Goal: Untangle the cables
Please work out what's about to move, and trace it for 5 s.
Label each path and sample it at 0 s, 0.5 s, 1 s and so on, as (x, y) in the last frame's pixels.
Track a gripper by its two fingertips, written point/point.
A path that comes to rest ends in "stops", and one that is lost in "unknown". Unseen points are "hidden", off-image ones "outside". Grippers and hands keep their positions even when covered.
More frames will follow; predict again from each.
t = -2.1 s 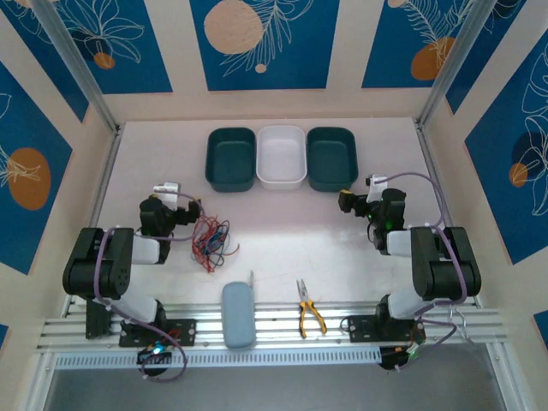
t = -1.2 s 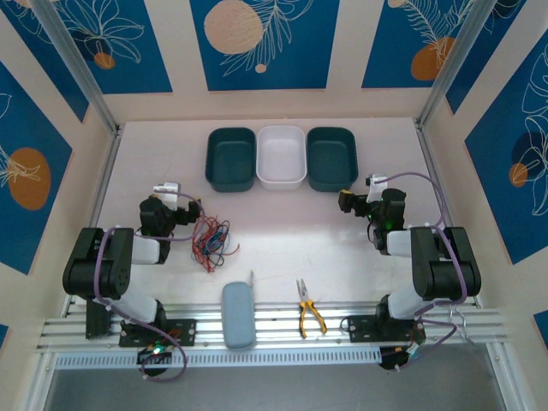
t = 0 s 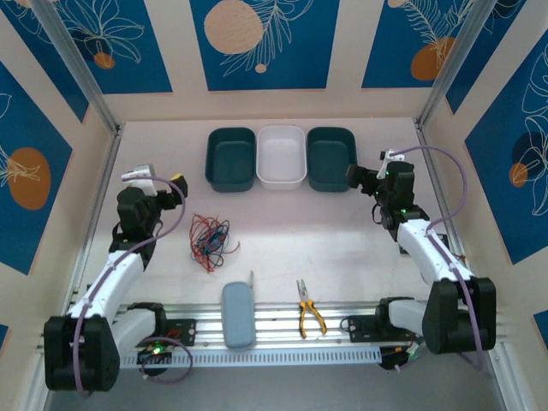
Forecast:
red cable: (210, 245) (214, 243) (217, 241) (250, 228) (254, 226) (254, 226) (254, 226) (254, 225) (254, 222) (255, 211) (260, 193)
red cable: (206, 241) (210, 239) (213, 236) (251, 221) (257, 219) stops
red cable: (205, 239) (209, 236) (212, 234) (248, 221) (254, 219) stops
blue cable: (213, 241) (217, 239) (222, 238) (245, 231) stops
black cable: (211, 244) (216, 243) (220, 242) (246, 232) (249, 231) stops
robot's left gripper: (149, 182)/(179, 177) (177, 235)/(202, 224) (205, 232)/(221, 225) (251, 201)/(266, 198) (223, 204)/(240, 201) (205, 225)/(223, 222) (214, 227)/(229, 224) (222, 226)/(234, 224) (211, 222)/(232, 218) (209, 213)/(236, 208) (212, 211)/(239, 206)
robot's right gripper: (356, 169)/(385, 175) (311, 191)/(342, 196) (298, 198)/(322, 203) (297, 201)/(317, 205) (280, 202)/(293, 204) (251, 206)/(264, 209) (240, 212)/(254, 217) (241, 208)/(250, 211) (248, 208)/(248, 209) (248, 195)/(248, 195) (254, 178)/(255, 178)

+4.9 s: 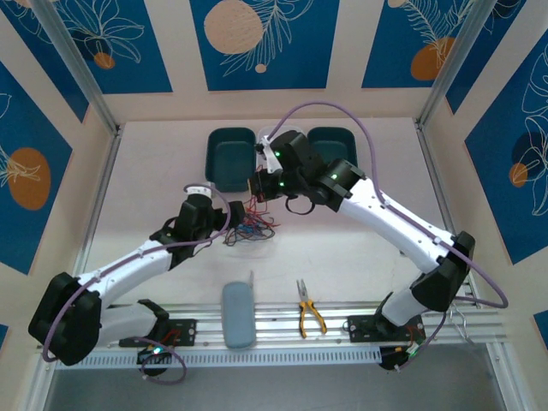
red cable: (258, 199) (268, 170) (302, 140) (320, 133) (328, 143) (329, 162) stops
black cable: (250, 231) (251, 242) stops
robot's right gripper: (253, 184)/(253, 184) (264, 156)/(264, 155) (297, 113)/(297, 113) (319, 98)/(319, 98) (332, 111)/(332, 111) (330, 156)/(330, 156) (337, 159)/(337, 159) (329, 159)/(329, 159) (337, 154)/(349, 155) (337, 159)/(351, 162) (287, 199)/(302, 199)

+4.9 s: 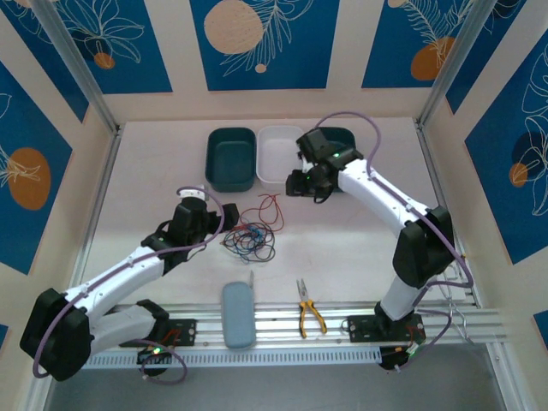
red cable: (265, 217) (265, 217) (264, 216) (262, 209) (262, 194) (265, 176) (265, 137) (293, 120) (332, 115) (353, 120) (342, 135)
robot's right gripper: (294, 191)/(309, 192) (278, 215)/(293, 215) (281, 221)/(285, 221) (278, 205)/(278, 204) (275, 184)/(275, 184) (276, 159)/(277, 159) (289, 113)/(289, 113) (321, 90)/(322, 90) (359, 90)/(359, 90) (381, 90)/(382, 90) (375, 101)/(375, 101)

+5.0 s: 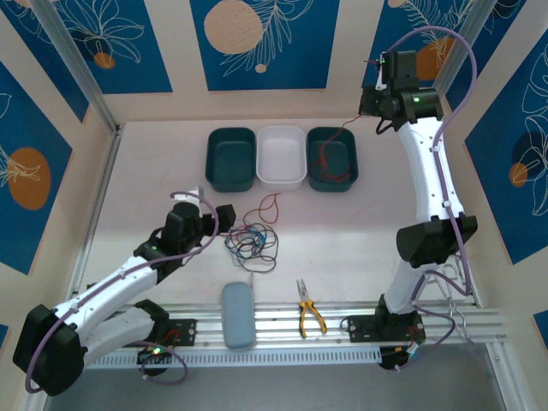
red cable: (342, 135) (342, 141) (341, 147) (340, 152) (338, 154) (333, 157) (328, 161) stops
robot's right gripper: (375, 101)/(375, 101) (370, 114)/(370, 114) (375, 121)/(375, 121) (379, 126)/(379, 126) (384, 124)/(384, 124) (382, 129)/(382, 129) (349, 148)/(350, 148) (339, 163)/(339, 163) (342, 168)/(344, 168) (344, 156)/(354, 155) (345, 155)/(357, 155)

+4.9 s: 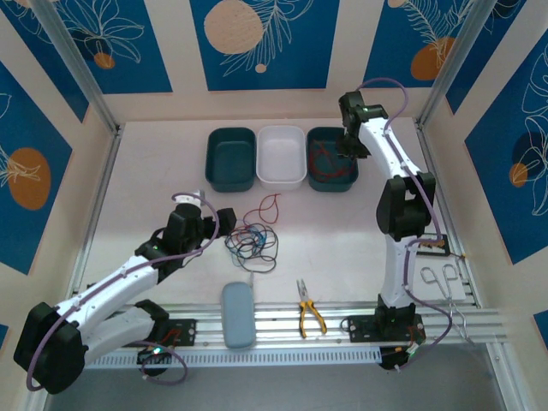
red cable: (259, 215) (259, 215) (259, 215) (259, 215) (262, 214) (265, 207) (267, 195) (272, 181) (280, 166) (297, 152) (310, 142)
blue cable: (250, 242) (250, 242) (250, 242) (250, 242) (250, 242) (252, 241) (254, 241) (255, 239) (257, 235) (262, 231) (265, 229)
robot's left gripper: (202, 217)/(229, 212) (202, 218)/(230, 212) (207, 223)/(234, 216) (208, 221)/(234, 215) (208, 222)/(234, 216) (212, 218)/(238, 215) (233, 210)/(257, 214) (246, 209)/(266, 213) (245, 219)/(258, 221) (241, 220)/(256, 221) (240, 220)/(257, 221)
robot's right gripper: (346, 156)/(356, 156) (317, 164)/(331, 165) (271, 207)/(286, 209) (263, 202)/(278, 206) (273, 205)/(273, 205) (274, 192)/(274, 192) (274, 182)/(274, 182) (275, 174)/(276, 174) (285, 157)/(285, 157) (313, 132)/(313, 132) (325, 116)/(326, 116)

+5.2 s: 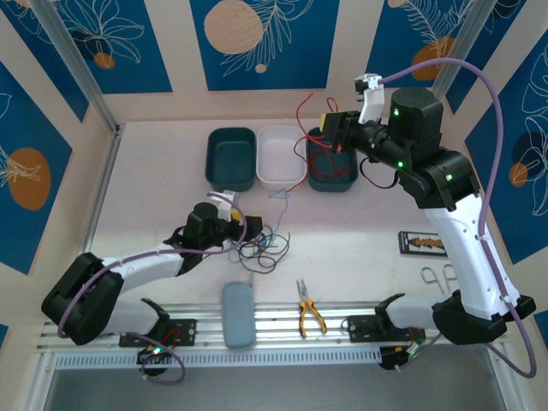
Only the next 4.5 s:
red cable: (311, 140) (299, 146) (297, 148) (313, 144) (332, 144) (336, 147) (337, 152) (336, 156) stops
blue cable: (265, 229) (263, 232) (262, 233) (257, 234) (252, 235) (254, 238) stops
robot's left gripper: (243, 214)/(262, 219) (248, 203)/(265, 217) (261, 197)/(269, 204) (250, 213)/(250, 213) (234, 225)/(236, 226) (224, 223)/(244, 231) (218, 216)/(245, 224) (215, 216)/(242, 223) stops
robot's right gripper: (323, 117)/(324, 117) (309, 127)/(310, 127) (306, 129)/(306, 129) (324, 123)/(324, 123) (347, 116)/(348, 116) (356, 108)/(357, 108) (352, 120)/(352, 120) (346, 136)/(347, 136) (338, 145)/(339, 145) (339, 144)/(346, 145)

